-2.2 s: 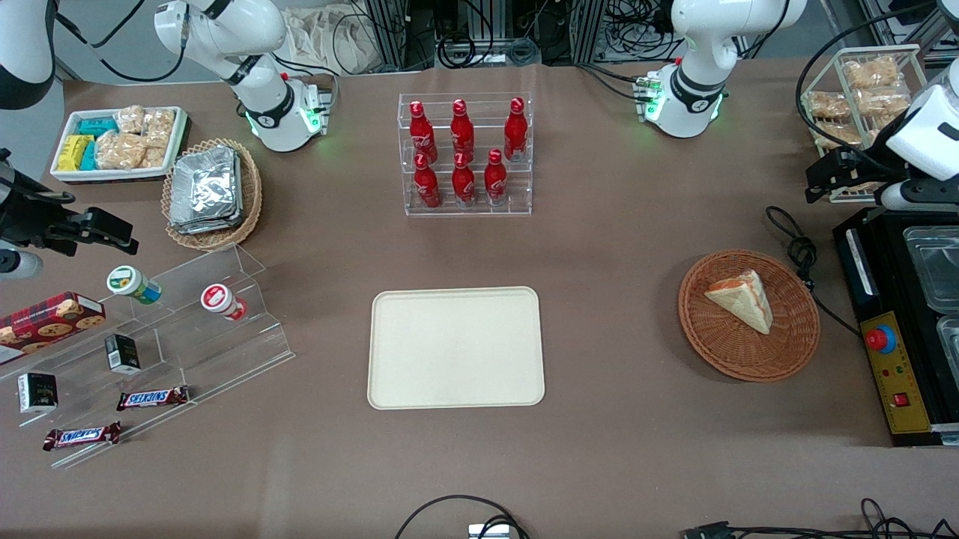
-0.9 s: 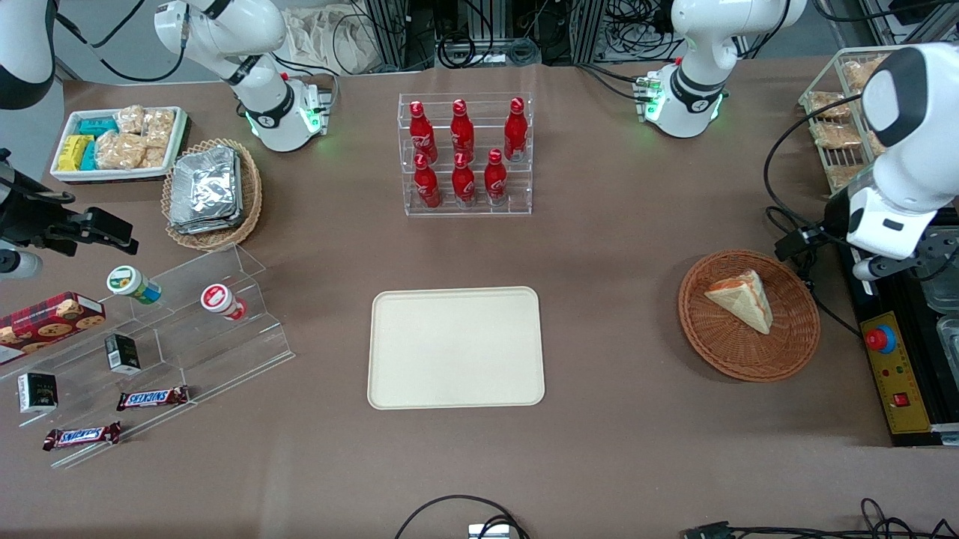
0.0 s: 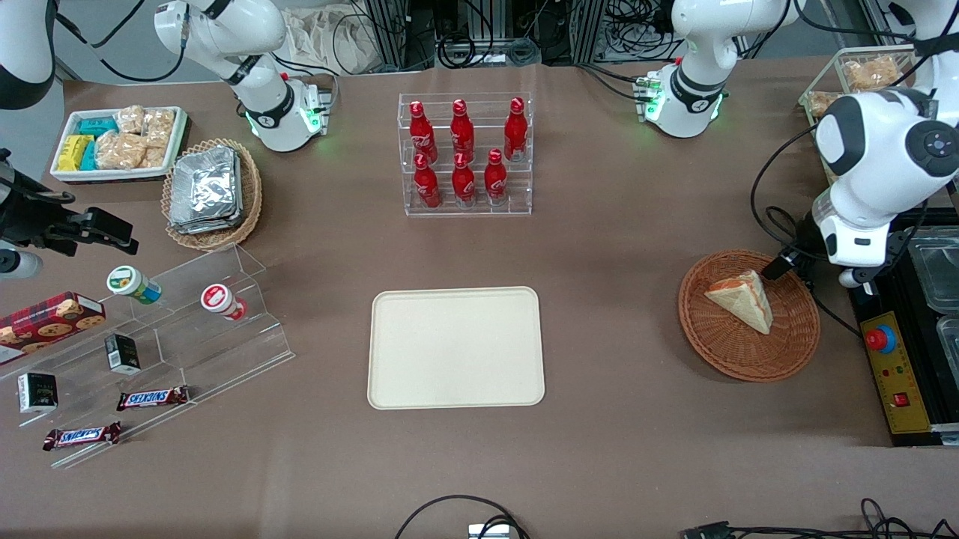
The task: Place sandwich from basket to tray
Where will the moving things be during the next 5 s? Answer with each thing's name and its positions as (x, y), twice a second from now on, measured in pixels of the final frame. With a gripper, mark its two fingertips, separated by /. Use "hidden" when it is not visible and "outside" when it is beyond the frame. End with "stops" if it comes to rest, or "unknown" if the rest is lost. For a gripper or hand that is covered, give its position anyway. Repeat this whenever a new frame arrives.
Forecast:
triangular sandwich: (743, 299) (743, 299) (743, 299) (743, 299) (744, 300) (745, 301) (746, 302) (743, 304) (722, 311) (664, 323) (601, 330)
gripper: (766, 275)/(796, 248) (756, 289)/(779, 260) (746, 301)/(765, 271) (739, 307)/(756, 279) (741, 301)/(747, 291) (747, 298)/(753, 290) (744, 292)/(754, 286) (750, 293)/(763, 289) (721, 297)/(735, 294) (658, 308)/(674, 308) (600, 317)/(615, 317)

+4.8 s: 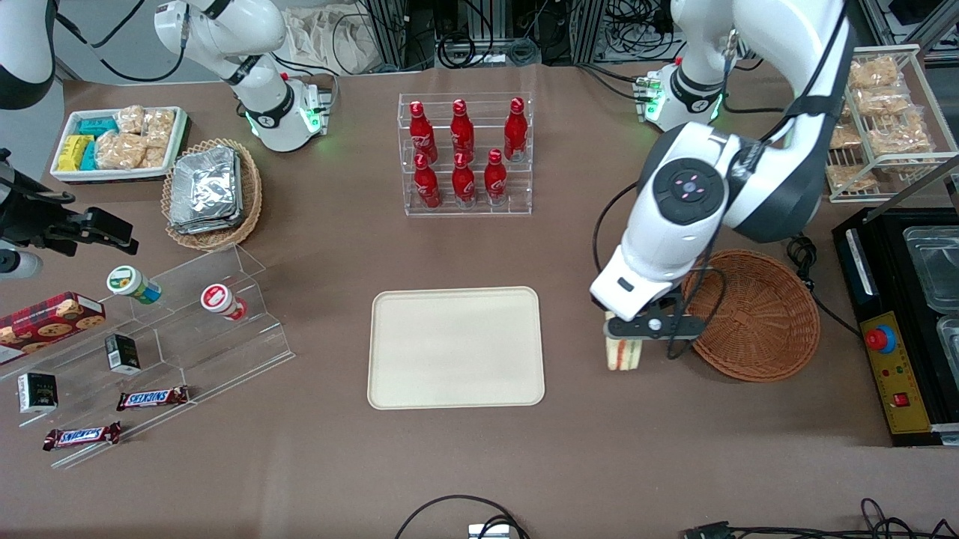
triangular sandwich: (623, 328) (571, 334) (547, 336) (523, 338) (511, 337) stops
gripper: (619, 313)/(635, 313) (566, 320)/(580, 320) (523, 318)/(536, 318) (503, 325)/(516, 325) (503, 327)/(515, 327) (499, 327)/(517, 327) (489, 339)/(531, 337) (531, 360)/(579, 350) (621, 367)/(672, 346) (687, 363)/(739, 341) (761, 329)/(819, 316)

